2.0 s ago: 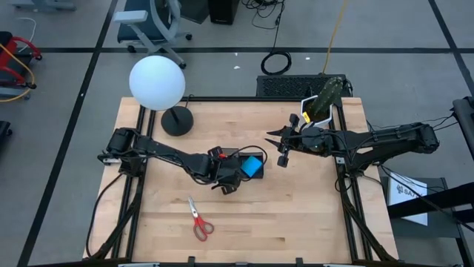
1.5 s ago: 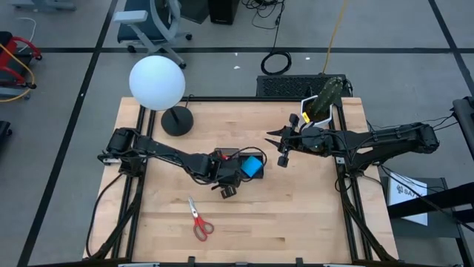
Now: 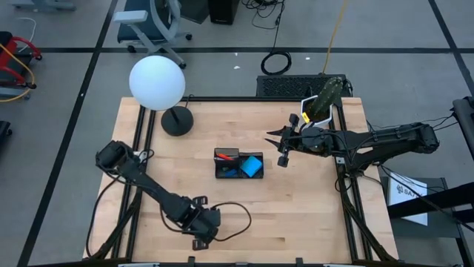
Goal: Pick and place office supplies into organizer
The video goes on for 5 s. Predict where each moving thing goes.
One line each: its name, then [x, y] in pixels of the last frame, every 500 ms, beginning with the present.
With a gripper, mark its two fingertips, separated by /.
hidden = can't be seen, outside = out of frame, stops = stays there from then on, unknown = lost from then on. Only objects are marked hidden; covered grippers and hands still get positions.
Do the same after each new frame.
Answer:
red-handled scissors: hidden hidden hidden hidden hidden [220, 208] [233, 187] [242, 173] [234, 163] [227, 153] [229, 151]
robot's left gripper: [210, 222]/[210, 229] [210, 220]/[209, 228] [209, 220]/[209, 227] [211, 222]/[211, 222] [216, 218]/[216, 219] [225, 203]/[225, 204] [236, 179]/[236, 179] [247, 163]/[247, 163] [230, 146]/[230, 147] [226, 142]/[226, 142] [228, 141]/[228, 141]

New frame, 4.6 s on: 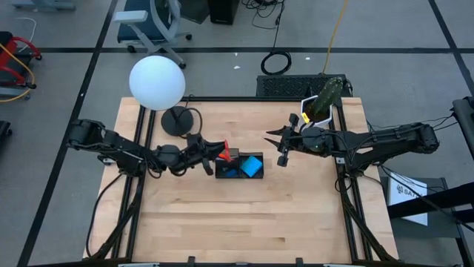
red-handled scissors: [225, 151] [230, 151] [235, 151] [236, 151] stops
robot's left gripper: [227, 143]/[227, 143] [229, 142]/[229, 142] [235, 143]/[235, 143] [236, 144]/[236, 144] [237, 145]/[237, 147] [234, 143]/[236, 147] [228, 145]/[231, 149] [227, 146]/[229, 150] [219, 151]/[219, 157] [212, 149]/[213, 157] [210, 141]/[212, 149]
robot's right gripper: [265, 137]/[267, 132] [265, 137]/[267, 132] [265, 137]/[267, 132] [265, 137]/[267, 132] [265, 137]/[267, 132] [265, 137]/[267, 132] [265, 137]/[267, 132] [265, 137]/[267, 132] [265, 139]/[266, 134] [263, 150]/[264, 145] [264, 154]/[265, 149]

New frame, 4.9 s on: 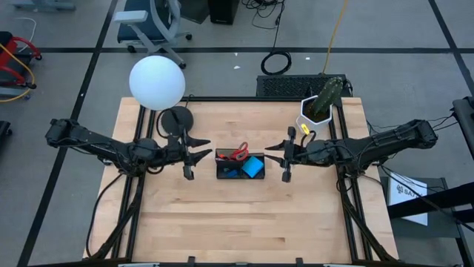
robot's left gripper: [210, 142]/[212, 149] [209, 144]/[210, 152] [210, 143]/[212, 151] [210, 141]/[211, 148] [198, 137]/[200, 144] [181, 136]/[182, 143] [175, 136]/[177, 143] [171, 143]/[172, 150] [176, 149]/[176, 157] [173, 145]/[173, 152] [174, 145]/[173, 153]
robot's right gripper: [264, 153]/[265, 148] [272, 168]/[272, 162] [279, 155]/[279, 150] [292, 152]/[292, 147] [310, 152]/[309, 147] [323, 151]/[321, 145] [328, 150]/[326, 144] [326, 150]/[324, 144] stops

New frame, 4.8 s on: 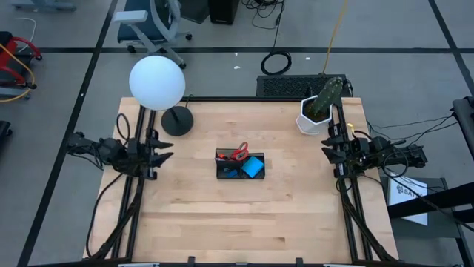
robot's left gripper: [173, 146]/[172, 153] [175, 142]/[175, 150] [175, 145]/[174, 153] [176, 146]/[176, 153] [179, 144]/[179, 151] [181, 149]/[181, 156] [183, 152]/[183, 160] [185, 160]/[184, 167] stops
robot's right gripper: [324, 146]/[324, 141] [324, 146]/[323, 141] [322, 147]/[322, 142] [314, 151]/[314, 146] [301, 151]/[302, 146] [298, 165]/[298, 160] stops

